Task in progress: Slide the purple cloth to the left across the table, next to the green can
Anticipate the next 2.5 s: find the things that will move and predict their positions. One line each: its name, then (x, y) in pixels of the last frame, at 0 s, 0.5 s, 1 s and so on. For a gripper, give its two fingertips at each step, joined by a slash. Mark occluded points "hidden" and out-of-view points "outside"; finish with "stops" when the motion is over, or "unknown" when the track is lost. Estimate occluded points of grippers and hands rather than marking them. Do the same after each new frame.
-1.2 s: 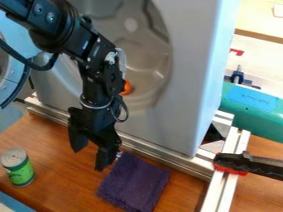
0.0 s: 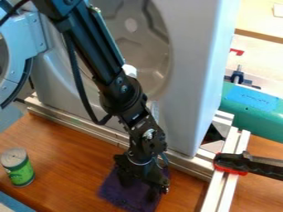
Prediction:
purple cloth: (134, 184) (132, 181) (112, 175) (90, 170) (77, 173) (69, 178)
black robot gripper: (124, 186)/(150, 202) (123, 182)/(145, 199) (102, 174)/(124, 190) (80, 167)/(101, 182) (72, 160)/(92, 177) (67, 155)/(88, 173)

